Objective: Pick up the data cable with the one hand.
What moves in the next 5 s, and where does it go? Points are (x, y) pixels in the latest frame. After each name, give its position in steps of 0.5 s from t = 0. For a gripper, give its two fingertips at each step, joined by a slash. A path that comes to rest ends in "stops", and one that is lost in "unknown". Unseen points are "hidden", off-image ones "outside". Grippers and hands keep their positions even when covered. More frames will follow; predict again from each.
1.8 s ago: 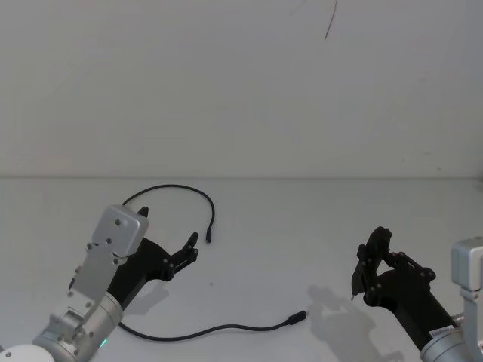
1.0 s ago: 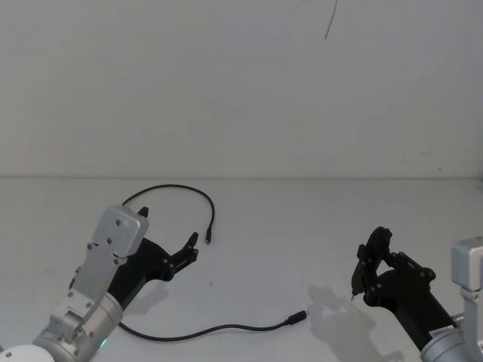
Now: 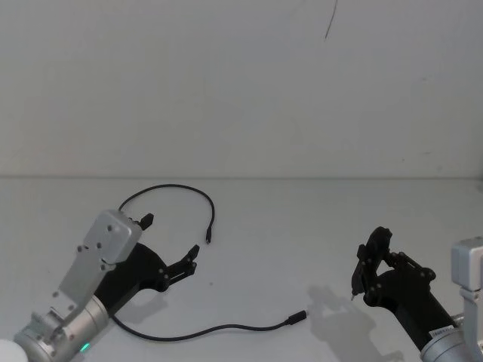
black data cable: (177, 272) (177, 272) (177, 272) (177, 272) (177, 272) (177, 272) (177, 271) (177, 270) (177, 268) (176, 265) (175, 262)
robot's left gripper: (154, 215)/(197, 247) (158, 224)/(193, 263) (169, 242)/(197, 283) (186, 254)/(209, 298) (197, 266)/(217, 310) (212, 280)/(230, 325) (218, 289)/(238, 331) (222, 293)/(242, 333) (226, 300)/(242, 327) (230, 309)/(235, 318) (231, 308)/(233, 311)

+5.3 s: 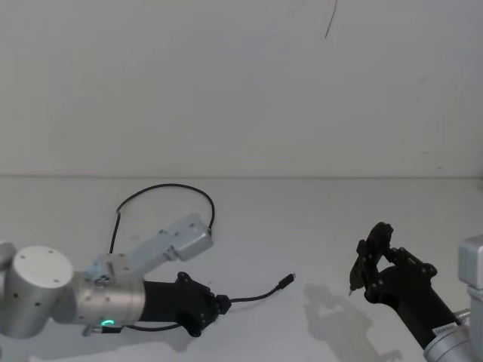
black data cable: (175, 259) (161, 258) (152, 257) (149, 256) stops
black electric screwdriver: (370, 255) (368, 247) (350, 240) (328, 236) (310, 232) (302, 230) (299, 227) (302, 226) (305, 227) (304, 230) (301, 232)
robot's left gripper: (229, 303)/(230, 306) (200, 298)/(201, 301) (180, 294)/(181, 298) (174, 294)/(174, 297) stops
robot's right gripper: (364, 246)/(377, 242) (363, 237)/(376, 233) (348, 230)/(360, 228) (321, 224)/(332, 223) (306, 221)/(316, 219) (298, 219)/(307, 218) (296, 215)/(305, 214) (300, 213)/(309, 213) (303, 215)/(312, 214) (302, 218)/(311, 217) (299, 220)/(308, 219)

